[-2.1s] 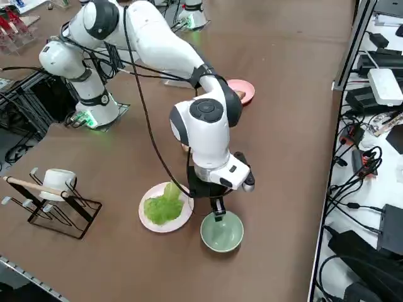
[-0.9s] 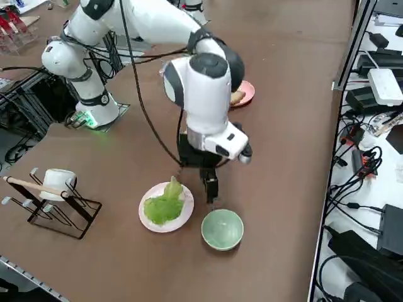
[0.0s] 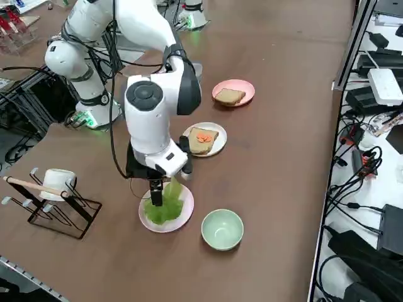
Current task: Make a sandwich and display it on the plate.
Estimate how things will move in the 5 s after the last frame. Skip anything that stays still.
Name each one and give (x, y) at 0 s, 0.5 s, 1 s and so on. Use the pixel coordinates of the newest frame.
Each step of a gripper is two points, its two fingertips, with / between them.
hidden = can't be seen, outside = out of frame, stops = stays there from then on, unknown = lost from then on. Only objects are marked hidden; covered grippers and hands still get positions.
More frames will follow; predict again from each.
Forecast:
green lettuce leaf: (164, 204) (164, 204) (164, 204) (164, 204) (164, 202) (166, 204) (170, 197) (176, 181) (191, 159) (206, 138) (212, 129)
gripper: (159, 203)/(158, 179) (156, 208)/(156, 185) (157, 210)/(158, 188) (156, 212)/(157, 192) (156, 211)/(157, 200) (157, 207)/(157, 205) (160, 207)/(160, 205) (168, 181)/(168, 180) (190, 141)/(191, 140) (204, 129)/(205, 128) (209, 123)/(210, 122)

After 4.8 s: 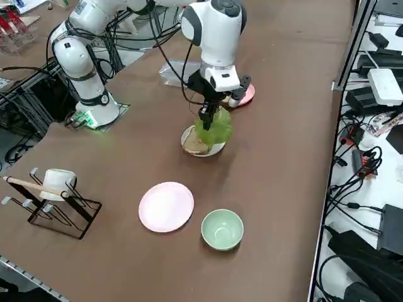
green lettuce leaf: (214, 128) (210, 130) (206, 131) (201, 133) (201, 135) stops
gripper: (207, 126)/(208, 125) (209, 121)/(210, 120) (202, 126)/(202, 126) (196, 130)/(196, 129) (195, 131)/(196, 130) (193, 133)/(195, 131) (189, 134)/(200, 126) (197, 119)/(208, 110) (216, 100)/(225, 90) (229, 93)/(238, 77) (230, 94)/(240, 78)

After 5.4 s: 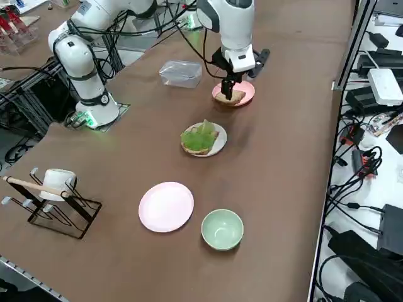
gripper: (229, 97)/(240, 81) (226, 102)/(238, 86) (232, 103)/(244, 89) (229, 101)/(241, 87) (227, 103)/(238, 88) (222, 106)/(232, 92) (222, 108)/(232, 94) (224, 107)/(233, 93) (222, 108)/(231, 95) (223, 106)/(230, 97) (225, 104)/(228, 100)

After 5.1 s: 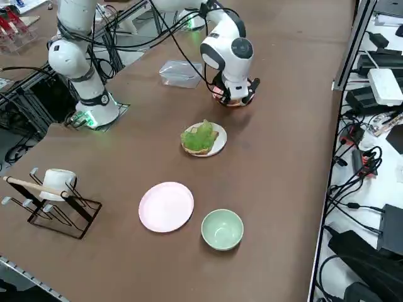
plain bread slice: (231, 96) (233, 94) (234, 92) (236, 90) (233, 84) (231, 80) hidden hidden hidden hidden hidden
gripper: (225, 104)/(228, 100) (227, 102)/(227, 101) (228, 99)/(228, 98) (229, 94)/(230, 93) (227, 87)/(228, 86) (220, 85)/(221, 84) (207, 100)/(207, 99) (200, 117)/(200, 116) (197, 125)/(197, 123) (197, 128)/(197, 126) (194, 132)/(195, 131)

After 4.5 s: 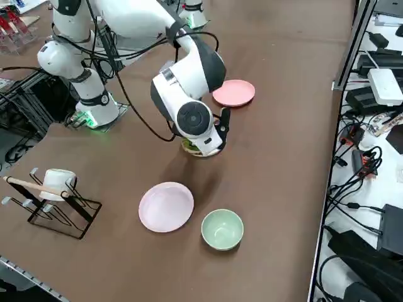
plain bread slice: hidden hidden (205, 129) (201, 129) (200, 130) hidden hidden (196, 131) stops
gripper: (197, 128)/(197, 126) (194, 132)/(195, 131) (192, 136)/(192, 134) (191, 141)/(192, 133) (191, 148)/(194, 128) (195, 149)/(198, 125) (204, 138)/(205, 111) (207, 104)/(211, 77) (205, 69)/(213, 48) (201, 48)/(212, 31) (189, 37)/(202, 21)

